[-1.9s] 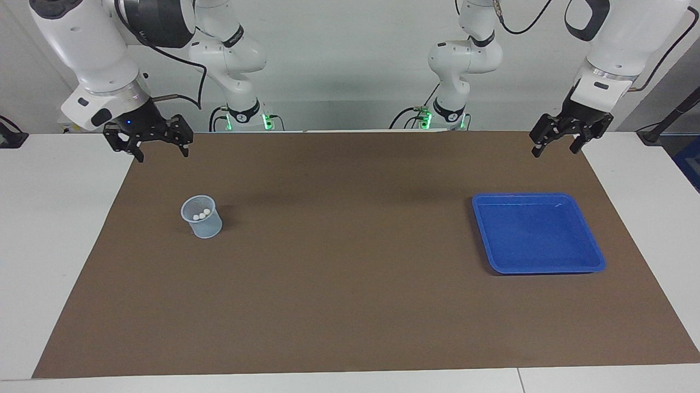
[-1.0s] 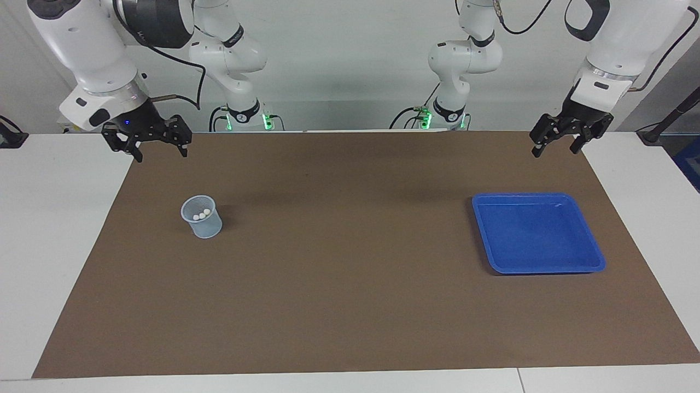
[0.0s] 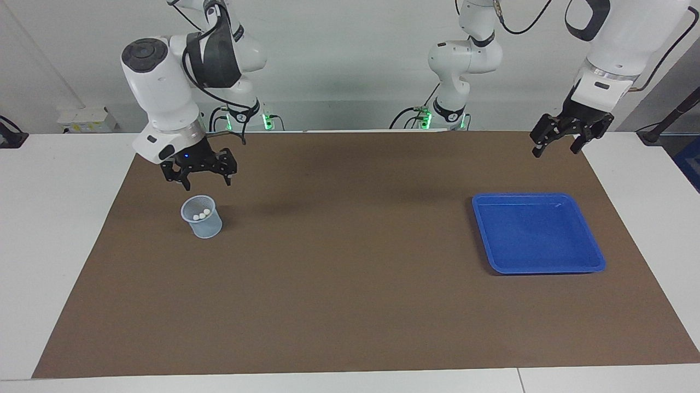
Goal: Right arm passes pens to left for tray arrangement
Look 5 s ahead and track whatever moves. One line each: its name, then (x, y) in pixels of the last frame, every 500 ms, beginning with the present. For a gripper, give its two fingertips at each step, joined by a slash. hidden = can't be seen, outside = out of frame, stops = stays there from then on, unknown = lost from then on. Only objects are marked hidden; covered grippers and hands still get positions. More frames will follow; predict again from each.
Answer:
purple pen: (201, 224) (201, 224) (201, 224) (202, 224) (203, 223) (203, 219) (198, 207) (189, 203) (184, 207) (189, 198) (202, 179)
yellow pen: (205, 223) (205, 223) (205, 223) (205, 223) (205, 222) (206, 219) (205, 210) stops
robot's left gripper: (538, 154)/(574, 151) (537, 155)/(573, 151) (533, 154)/(567, 152) (532, 154)/(565, 152) (533, 155)/(567, 152) (533, 156)/(566, 153) (533, 156)/(566, 153) (528, 160)/(559, 157) (488, 164)/(513, 162) (466, 173)/(489, 171) (439, 177)/(459, 174)
robot's right gripper: (190, 188)/(228, 183) (184, 213)/(216, 211) (193, 214)/(220, 213) (199, 215)/(220, 214) (203, 214)/(217, 214) (203, 211)/(210, 211) (195, 197)/(202, 196) (178, 192)/(185, 189) (174, 197)/(181, 194) (180, 187)/(187, 184) (192, 167)/(199, 163)

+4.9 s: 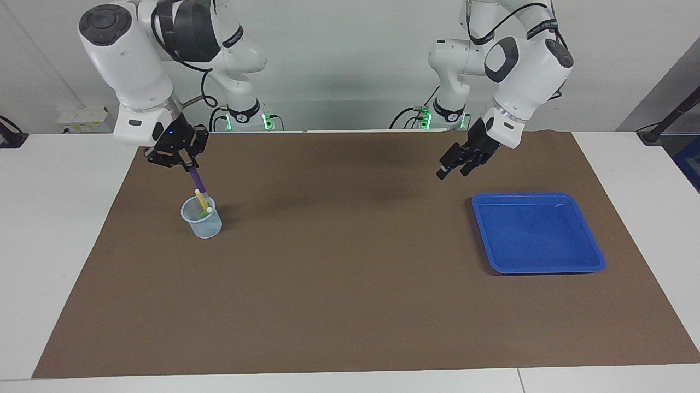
purple pen: (197, 180) (240, 174) (300, 175) (337, 186) (355, 186) stops
robot's left gripper: (441, 178)/(462, 175) (428, 180)/(438, 174) (408, 180)/(411, 173) (387, 178)/(385, 170) (369, 170)/(365, 161) (368, 168)/(359, 159) (365, 180)/(354, 170) (360, 184)/(350, 174) (356, 186)/(346, 175) (351, 184)/(343, 173) (354, 179)/(347, 168)
robot's right gripper: (188, 170)/(195, 166) (226, 158)/(233, 155) (283, 157)/(290, 153) (323, 167)/(328, 164) (341, 168)/(347, 164) stops

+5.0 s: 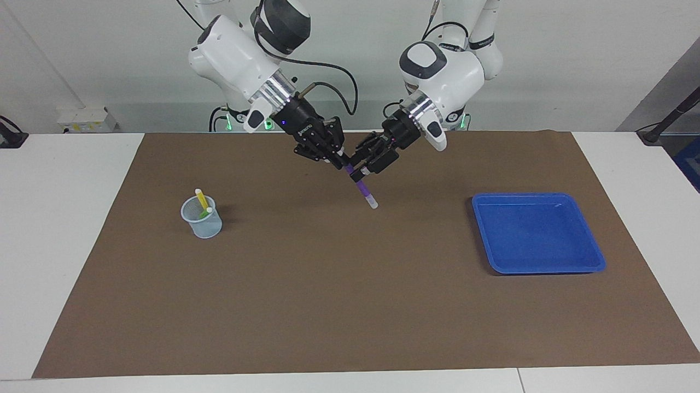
purple pen: (360, 184) (360, 184) (360, 184) (360, 184) (365, 181) (369, 179) (369, 180) (368, 181) (366, 180) (367, 180) (374, 180)
robot's right gripper: (343, 167)/(348, 164) (343, 167)/(349, 164) (343, 167)/(349, 164) (343, 167)/(349, 164) (349, 164)/(354, 161) (351, 163)/(357, 160) (351, 163)/(357, 160) (351, 163)/(356, 160) (351, 163)/(357, 160) (340, 166)/(360, 154) (271, 175)/(304, 161)

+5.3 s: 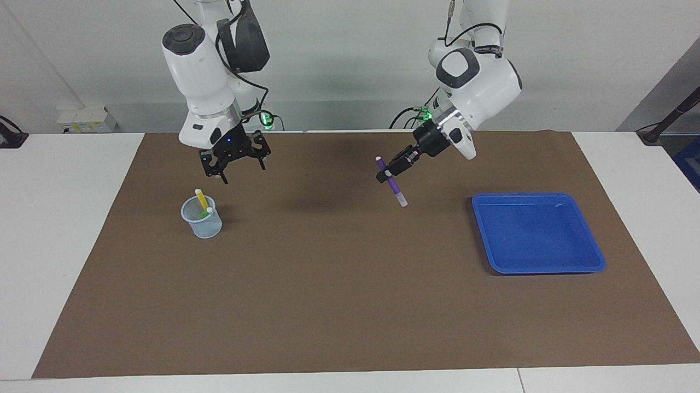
purple pen: (392, 181) (424, 180) (483, 182) (504, 192) (521, 202) (520, 216) (514, 230) (507, 231) stops
yellow pen: (206, 205) (206, 205) (206, 205) (206, 205) (206, 205) (205, 205) (202, 205) (201, 188) (206, 170) (262, 165) (303, 160)
robot's left gripper: (378, 180)/(379, 179) (412, 178)/(415, 177) (471, 178)/(475, 178) (500, 179)/(505, 179) (512, 196)/(517, 196) (510, 211)/(515, 210) (505, 223)/(510, 223) (494, 226)/(499, 225) (492, 226)/(498, 226) (497, 226)/(504, 227) (492, 226)/(513, 229)
robot's right gripper: (229, 182)/(263, 169) (180, 185)/(212, 173) (182, 193)/(211, 183) (188, 195)/(208, 189) (189, 199)/(209, 192) (193, 198)/(205, 194) (194, 199)/(200, 197) (189, 189)/(195, 187) (197, 161)/(204, 158) (261, 153)/(267, 150) (291, 153)/(297, 150)

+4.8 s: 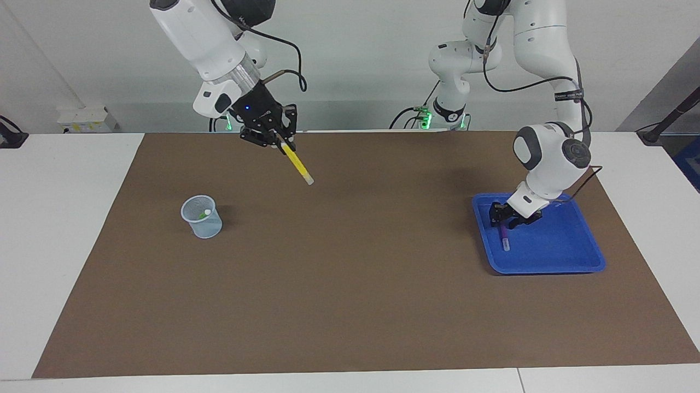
yellow pen: (295, 162) (314, 157) (356, 154) (381, 157) (384, 159) (388, 162) (400, 167) stops
robot's left gripper: (493, 226)/(510, 228) (493, 230)/(517, 231) (495, 229)/(521, 227) (494, 218)/(517, 213) (487, 200)/(501, 190) (466, 191)/(472, 177) (450, 174)/(450, 159) (421, 180)/(416, 164) (418, 187)/(408, 172) (407, 186)/(398, 174) (401, 180)/(396, 169)
robot's right gripper: (287, 152)/(293, 150) (307, 148)/(313, 145) (347, 143)/(352, 141) (374, 145)/(379, 143) (376, 147)/(381, 145) (380, 149)/(385, 147) (393, 155)/(398, 153) stops

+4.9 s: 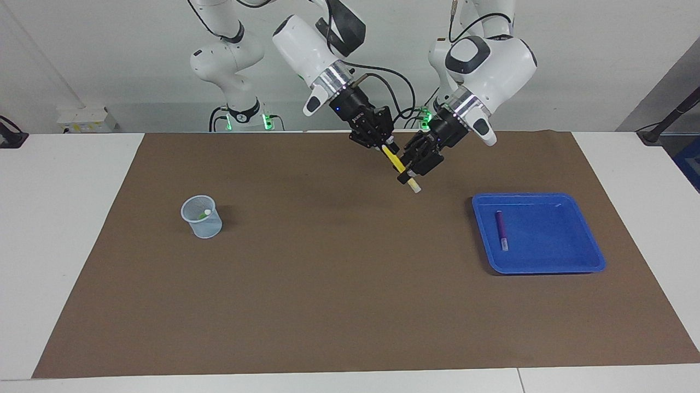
yellow pen: (400, 168) (400, 168) (400, 168) (401, 167) (408, 166) (431, 162) (473, 161) (503, 165) (517, 183) (529, 200) (531, 215)
robot's left gripper: (401, 181)/(396, 170) (401, 179)/(398, 170) (399, 176)/(398, 173) (398, 174)/(397, 171) (405, 174)/(405, 171) (427, 168)/(429, 166) (469, 165)/(473, 164) (498, 169)/(503, 169) (518, 187)/(523, 187) (524, 203)/(530, 204) (528, 219)/(533, 219)
robot's right gripper: (393, 156)/(397, 153) (393, 156)/(397, 153) (392, 156)/(397, 153) (386, 158)/(400, 151) (312, 171)/(342, 159) (233, 191)/(266, 179) (204, 217)/(232, 205) (196, 225)/(221, 214) (194, 216)/(217, 206) (194, 218)/(214, 210) (197, 218)/(214, 211)

